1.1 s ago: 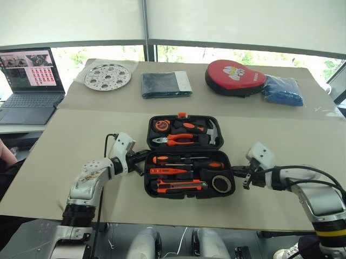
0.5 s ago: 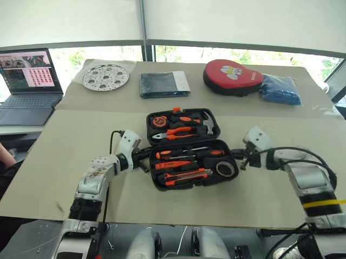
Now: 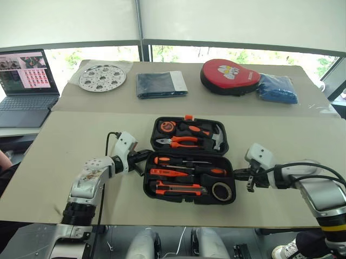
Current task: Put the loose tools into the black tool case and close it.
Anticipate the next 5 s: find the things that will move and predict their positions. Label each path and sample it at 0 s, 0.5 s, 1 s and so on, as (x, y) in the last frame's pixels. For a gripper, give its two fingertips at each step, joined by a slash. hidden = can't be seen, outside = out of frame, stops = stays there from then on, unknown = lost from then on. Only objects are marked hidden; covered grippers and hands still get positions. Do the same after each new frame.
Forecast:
black tool case: (190, 161) (191, 162) (192, 163) (192, 163) (191, 161) (191, 167) (193, 178) (192, 183) (191, 185) (192, 178) (193, 172)
left gripper: (154, 151)/(152, 154) (157, 144)/(156, 147) (161, 135)/(160, 138) (163, 135)/(162, 138) (160, 136)/(159, 140) (152, 144)/(152, 148) (144, 158)/(145, 161) (142, 162)/(143, 167) (148, 163)/(148, 166) (149, 157)/(149, 159) (151, 150)/(151, 152)
right gripper: (231, 172)/(231, 175) (225, 157)/(225, 161) (217, 139)/(218, 142) (221, 143)/(222, 146) (222, 143)/(223, 146) (228, 148)/(228, 152) (241, 158)/(237, 164) (242, 193)/(241, 198) (231, 208)/(231, 210) (234, 196)/(234, 199) (238, 185)/(237, 188)

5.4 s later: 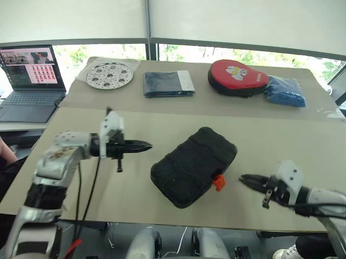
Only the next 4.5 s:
left gripper: (152, 145)/(152, 147) (187, 150)/(187, 152) (200, 151)/(200, 153) (200, 151)/(200, 153) (202, 152)/(202, 154) (204, 156)/(204, 157) (205, 156)/(204, 158) (204, 157)/(203, 159) (190, 156)/(191, 162) (125, 154)/(135, 175)
right gripper: (241, 176)/(239, 179) (227, 184)/(226, 186) (219, 185)/(219, 188) (217, 184)/(216, 186) (214, 184)/(214, 186) (218, 186)/(218, 188) (212, 184)/(212, 186) (209, 180)/(209, 182) (222, 172)/(219, 179) (254, 155)/(244, 179)

